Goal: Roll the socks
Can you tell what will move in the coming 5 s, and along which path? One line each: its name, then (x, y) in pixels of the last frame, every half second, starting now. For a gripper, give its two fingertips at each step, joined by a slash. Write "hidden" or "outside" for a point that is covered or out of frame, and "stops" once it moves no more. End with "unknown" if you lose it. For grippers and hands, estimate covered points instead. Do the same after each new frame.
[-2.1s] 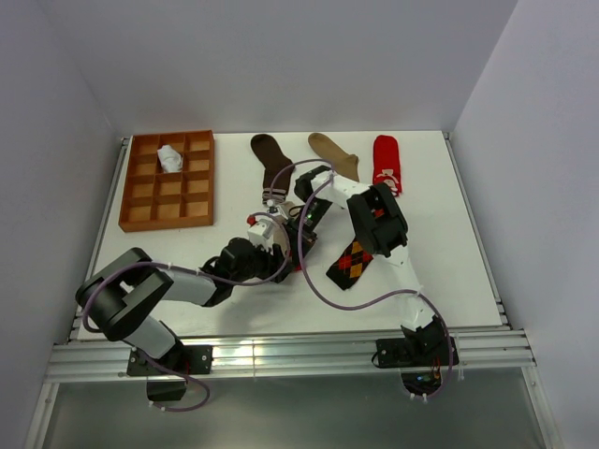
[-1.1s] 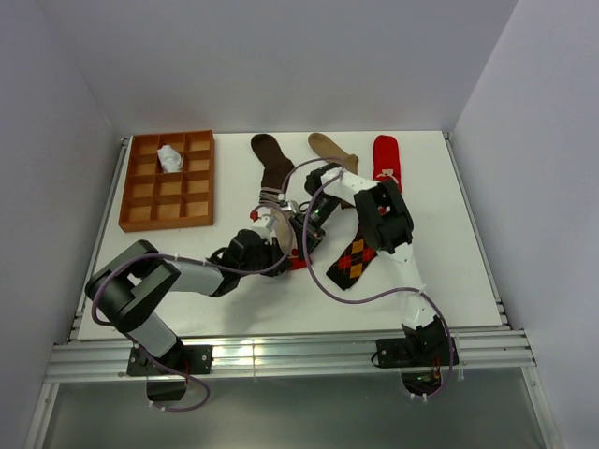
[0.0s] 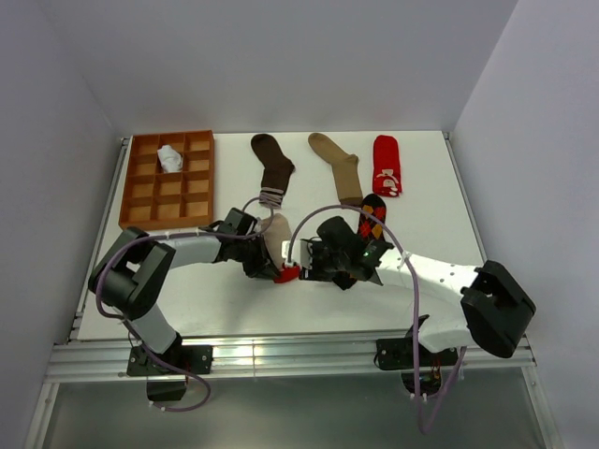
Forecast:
beige sock with red trim: (279, 247) (281, 248) (282, 249) (282, 250) (285, 255) (287, 256) (289, 255) (292, 254) stops
robot's left gripper: (280, 277)/(280, 277) (282, 279)/(282, 279) (281, 280)/(281, 280) (280, 282)/(280, 282) (270, 261)/(283, 255) (260, 259)/(269, 255) (280, 257)/(291, 258) (292, 266)/(299, 268) (291, 268)/(299, 270) (295, 268)/(295, 268) (293, 273)/(293, 273)
robot's right gripper: (308, 273)/(308, 256) (298, 286)/(294, 267) (296, 287)/(290, 271) (293, 281)/(292, 278) (292, 287)/(291, 285) (296, 277)/(296, 275) (297, 276)/(298, 275) (300, 273)/(301, 273) (302, 270)/(303, 270) (304, 270)/(305, 270) (307, 250)/(312, 244)

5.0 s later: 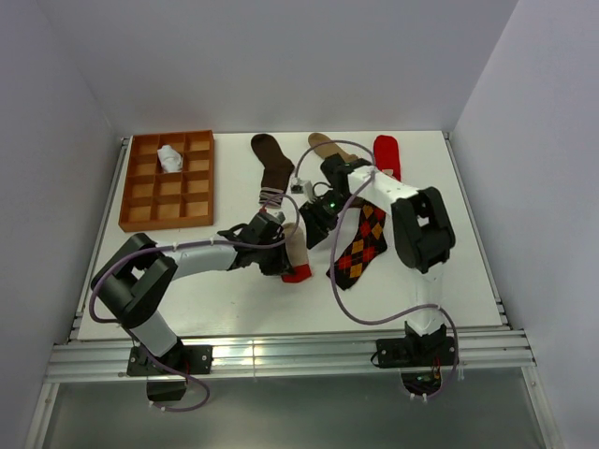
robot's left gripper: (293, 274)/(293, 274) (286, 280)/(286, 280) (285, 279)/(285, 279) (285, 279)/(285, 279) (284, 280)/(286, 278) (270, 276)/(279, 270) (263, 265)/(274, 261) (276, 256)/(288, 257) (288, 266)/(297, 269) (291, 270)/(295, 271) (292, 268)/(292, 268)
robot's right gripper: (308, 247)/(313, 241) (321, 252)/(325, 239) (298, 291)/(296, 272) (295, 292)/(292, 276) (292, 280)/(292, 279) (291, 274)/(291, 273) (295, 278)/(295, 277) (296, 277)/(297, 277) (298, 275)/(298, 275) (301, 273)/(301, 273) (300, 269)/(305, 266)

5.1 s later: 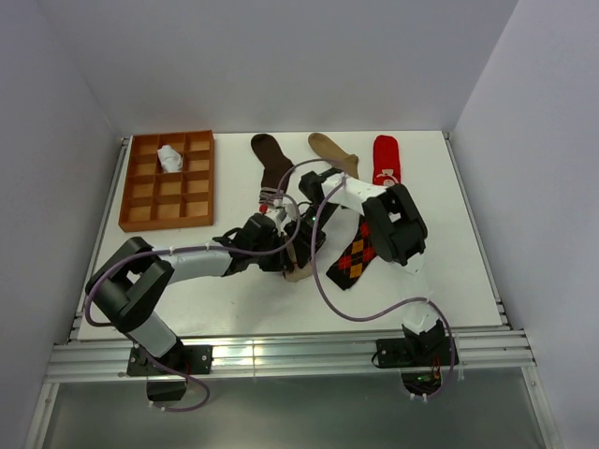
robot's left gripper: (292, 267)/(292, 267) (287, 273)/(287, 273) (287, 274)/(287, 274) (290, 278)/(290, 278) (289, 278)/(290, 278) (285, 278)/(288, 277) (269, 273)/(275, 270) (273, 260)/(286, 262) (287, 261)/(299, 267) (284, 263)/(295, 268) (291, 269)/(293, 270)
robot's right gripper: (300, 266)/(306, 262) (321, 238)/(327, 231) (317, 275)/(318, 255) (300, 290)/(296, 269) (296, 283)/(295, 276) (295, 280)/(295, 276) (298, 277)/(298, 275) stops

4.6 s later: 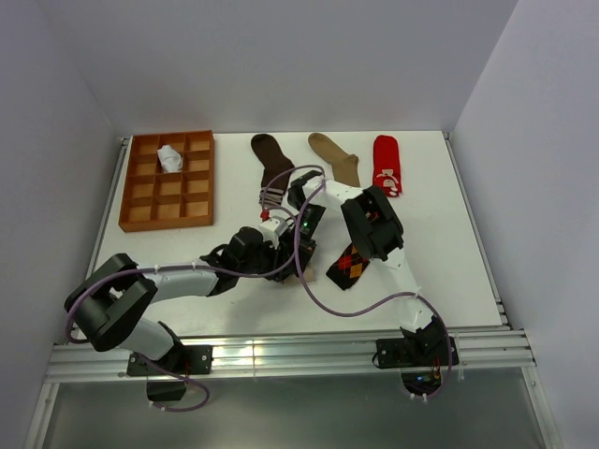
beige sock with red trim: (299, 268) (303, 267) (305, 264) (306, 264) (306, 266) (306, 268) (305, 269) (300, 273) (284, 272) (271, 277) (271, 279)
robot's left gripper: (286, 265)/(295, 270) (294, 269)/(294, 269) (297, 266)/(297, 266) (298, 267)/(298, 267) (299, 269)/(299, 269) (299, 271)/(299, 271) (299, 271)/(299, 271) (295, 274)/(295, 274) (272, 272)/(273, 272) (247, 269)/(256, 264) (232, 271)/(249, 264)
robot's right gripper: (298, 276)/(299, 275) (302, 277)/(305, 275) (309, 259)/(314, 252) (332, 244)/(338, 235) (329, 274)/(330, 254) (313, 281)/(310, 261) (310, 279)/(307, 265) (306, 276)/(305, 271) (285, 274)/(284, 269) (273, 278)/(272, 274) (274, 281)/(272, 277)

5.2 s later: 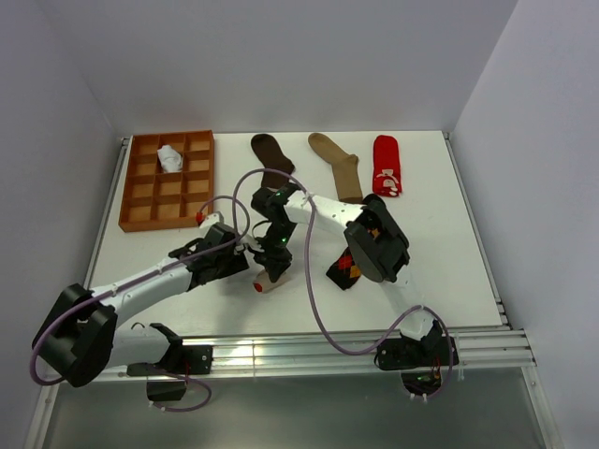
beige sock with red trim: (271, 280) (269, 285) (275, 282) (283, 276) (295, 280) (301, 284) (304, 287) (306, 289) (308, 289) hidden hidden
robot's left gripper: (229, 269)/(247, 263) (223, 279)/(242, 272) (219, 274)/(236, 263) (233, 254)/(249, 249) (273, 273)/(291, 283) (292, 282)/(307, 297) (294, 282)/(308, 299) (296, 287)/(309, 305) (300, 291)/(310, 306) (304, 297)/(309, 306) (316, 298)/(321, 306)
robot's right gripper: (274, 280)/(272, 277) (276, 286)/(274, 283) (283, 278)/(283, 275) (285, 277)/(286, 275) (294, 287)/(296, 286) (299, 291)/(301, 290) (304, 296)/(306, 295) (307, 298)/(308, 297) (310, 299)/(312, 298) (313, 298)/(315, 296) (314, 261)/(318, 255)

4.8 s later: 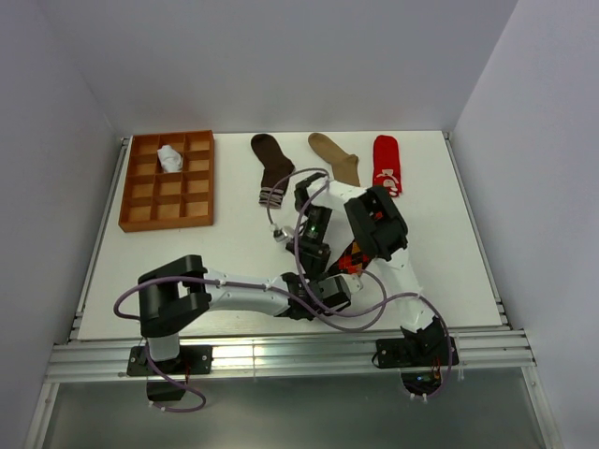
robot's left gripper: (309, 297)/(314, 306) (319, 296)/(325, 304) (286, 250)/(294, 253) (191, 149)/(199, 145) (181, 138)/(188, 136) (186, 156)/(192, 155) (192, 164)/(198, 163) (194, 168)/(201, 166) (194, 170)/(201, 169) (189, 170)/(202, 166) (188, 171)/(205, 166)
robot's right gripper: (312, 283)/(318, 279) (323, 226)/(330, 220) (332, 201)/(341, 195) (334, 193)/(343, 186) (334, 188)/(344, 181) (333, 191)/(342, 184) (332, 194)/(341, 187) stops

